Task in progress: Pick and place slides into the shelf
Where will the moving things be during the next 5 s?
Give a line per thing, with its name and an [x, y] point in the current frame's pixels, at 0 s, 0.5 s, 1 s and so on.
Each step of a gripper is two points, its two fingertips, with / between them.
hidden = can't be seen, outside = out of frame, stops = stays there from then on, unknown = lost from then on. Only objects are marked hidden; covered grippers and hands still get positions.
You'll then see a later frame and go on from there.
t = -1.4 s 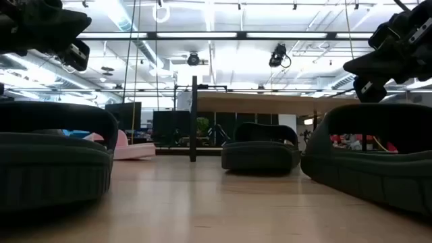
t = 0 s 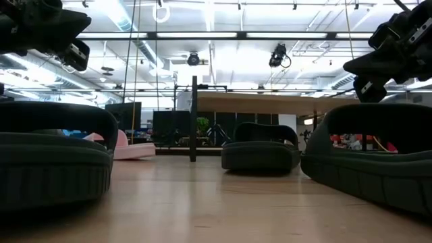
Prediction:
robot's right gripper: [345, 67]/[344, 68] [345, 67]/[344, 68] [345, 67]/[344, 68] [345, 67]/[344, 68] [345, 67]/[344, 68] [345, 67]/[344, 68] [345, 67]/[344, 68] [345, 67]/[344, 68] [345, 67]/[344, 68] [345, 67]/[344, 68] [342, 39]/[341, 40]

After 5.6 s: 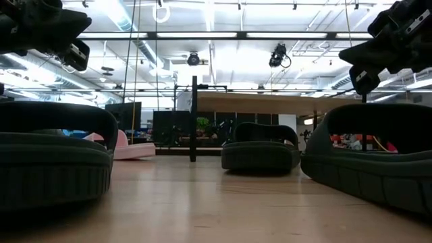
robot's left gripper: [90, 21]/[86, 17] [89, 20]/[86, 18] [93, 21]/[90, 18] [119, 32]/[119, 31] [187, 29]/[187, 28] [216, 84]/[216, 84] [201, 103]/[201, 103] [201, 105]/[201, 105] [186, 79]/[186, 79] [148, 92]/[149, 92] [115, 115]/[123, 121]
robot's right gripper: [340, 55]/[339, 56] [340, 55]/[339, 56] [339, 43]/[338, 44] [342, 4]/[341, 5] [324, 31]/[323, 32] [318, 48]/[318, 49] [318, 48]/[318, 49] [318, 49]/[318, 50] [326, 46]/[325, 47] stops

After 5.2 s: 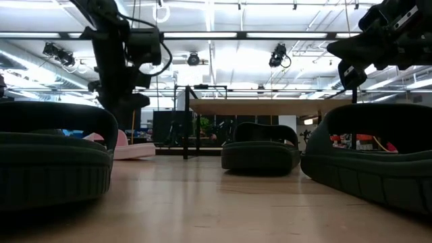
pink slide sandal: [117, 146] [117, 146] [116, 142] [132, 81] [174, 34] [201, 51] [212, 88] stops
robot's left gripper: [120, 125]/[128, 130] [104, 134]/[111, 141] [104, 134]/[105, 135] [138, 79]/[138, 79] [181, 12]/[181, 13] [216, 59]/[216, 59] [212, 84]/[213, 84] [212, 83]/[213, 86] [211, 68]/[214, 78] [200, 27]/[204, 34] [166, 28]/[170, 32]
robot's right gripper: [328, 47]/[327, 48] [328, 47]/[327, 48] [328, 47]/[327, 48] [327, 48]/[326, 49] [327, 48]/[326, 49] [327, 47]/[326, 48] [327, 47]/[326, 48] [327, 47]/[326, 48] [331, 40]/[329, 43] outside [417, 68]/[418, 71]

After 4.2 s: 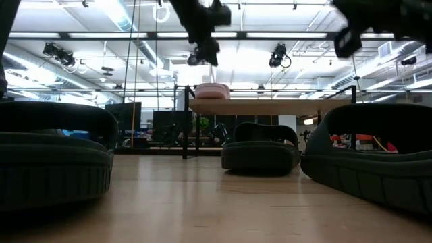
pink slide sandal: hidden hidden hidden hidden hidden hidden [417, 64] [329, 24] [273, 63] [261, 90] [251, 88]
robot's left gripper: [214, 54]/[217, 63] [183, 21]/[187, 26] [162, 34]/[165, 38] [162, 36]/[166, 40] [162, 36]/[165, 40] [162, 36]/[165, 40] [162, 36]/[165, 40] [164, 35]/[167, 39] [165, 35]/[168, 38] [166, 34]/[169, 38] [168, 33]/[171, 36]
robot's right gripper: outside [319, 3]/[314, 13] outside outside outside outside outside [311, 8]/[311, 8] [271, 59]/[271, 59] [254, 84]/[254, 84] [246, 82]/[246, 82]

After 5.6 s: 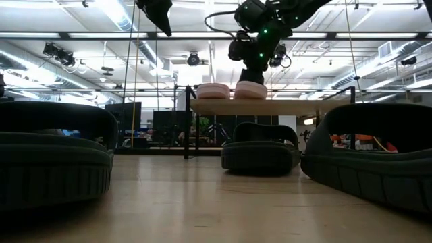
pink slide sandal: [250, 90] [249, 91] [249, 91] [247, 91] [245, 92] stops
robot's left gripper: [168, 33]/[171, 36] [168, 33]/[171, 36] [168, 33]/[171, 36] [168, 33]/[171, 36] [168, 33]/[171, 36] [168, 33]/[171, 36] [173, 36]/[175, 36] [153, 36]/[154, 29] [117, 87]/[100, 80] [80, 95]/[53, 83] [115, 85]/[103, 72]
robot's right gripper: [244, 86]/[245, 82] [251, 83]/[252, 78] [269, 87]/[270, 87] [279, 101]/[279, 101] [266, 102]/[266, 102] [259, 99]/[259, 99] [282, 100]/[282, 100] [280, 59]/[280, 59] [284, 34]/[284, 34] [281, 36]/[281, 36] [280, 34]/[280, 34]

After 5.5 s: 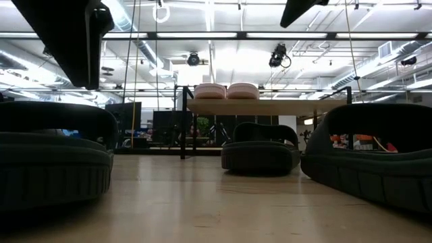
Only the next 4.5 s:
black slide sandal: [53, 155] [56, 154] [58, 143] [77, 90] [200, 19] [267, 16] [271, 33] [285, 64] [285, 79] [277, 85]
robot's left gripper: [91, 88]/[81, 84] [76, 117]/[62, 126] [80, 114]/[78, 117] [86, 61]/[86, 61] outside outside [266, 22]/[266, 22] [280, 56]/[280, 56] [271, 72]/[271, 72] [270, 72]/[273, 73]
robot's right gripper: [284, 27]/[284, 27] [287, 23]/[287, 23] [285, 23]/[285, 23] [322, 16]/[322, 16] [424, 44]/[423, 44] [389, 24]/[389, 24] [420, 20]/[419, 20] stops

